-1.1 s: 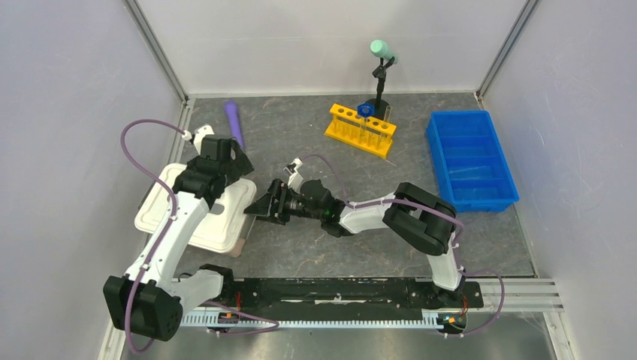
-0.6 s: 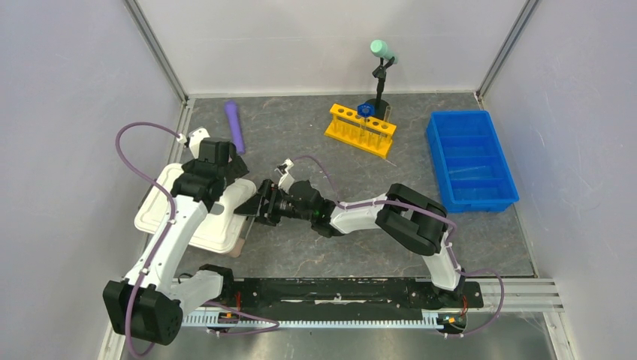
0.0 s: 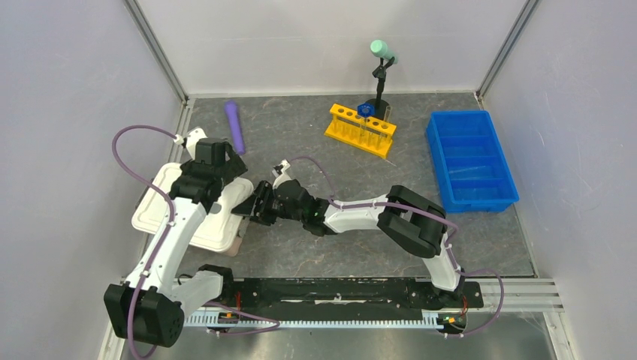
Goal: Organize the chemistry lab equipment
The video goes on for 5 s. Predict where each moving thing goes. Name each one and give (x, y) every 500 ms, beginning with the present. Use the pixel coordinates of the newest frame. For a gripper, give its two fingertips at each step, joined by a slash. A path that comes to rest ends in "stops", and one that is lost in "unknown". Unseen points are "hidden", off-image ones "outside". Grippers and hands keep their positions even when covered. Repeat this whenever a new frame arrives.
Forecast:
white lidded storage box: (193, 209) (195, 207) (213, 201) (219, 198) (218, 197) (232, 194) (260, 185) (266, 183) (268, 181) stops
robot's left gripper: (212, 181)/(237, 165) (214, 181)/(239, 165) (214, 181)/(239, 165) (216, 178)/(240, 162) (216, 178)/(241, 162) (209, 177)/(237, 164) (197, 188)/(225, 174) (195, 204)/(218, 185) (209, 202)/(227, 183) (215, 198)/(229, 180) (218, 195)/(229, 182)
robot's right gripper: (234, 211)/(242, 215) (239, 204)/(247, 207) (260, 190)/(268, 190) (261, 181)/(270, 179) (259, 178)/(271, 174) (273, 170)/(282, 166) (302, 159)/(310, 156) (307, 155)/(315, 153) stops

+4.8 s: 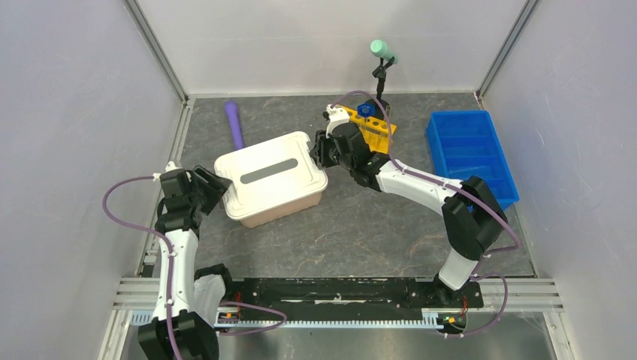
white lidded storage box: (272, 178) (271, 177) (271, 177) (270, 176) (264, 178) (243, 200) (223, 215) (208, 221) (196, 226) stops
robot's left gripper: (219, 196)/(230, 181) (216, 190)/(227, 179) (217, 186)/(228, 178) (219, 184)/(231, 178) (209, 187)/(227, 179) (208, 176)/(230, 166) (211, 169)/(234, 160) (211, 168)/(234, 158) (214, 167)/(238, 158) (238, 153)/(263, 149) (267, 154)/(287, 158)
robot's right gripper: (311, 154)/(318, 152) (310, 155)/(317, 153) (310, 155)/(317, 153) (309, 154)/(316, 152) (303, 156)/(313, 154) (281, 184)/(288, 182) (263, 189)/(269, 188) (248, 186)/(253, 187) (250, 180)/(262, 181) (315, 155)/(338, 146) (354, 171)/(380, 159)

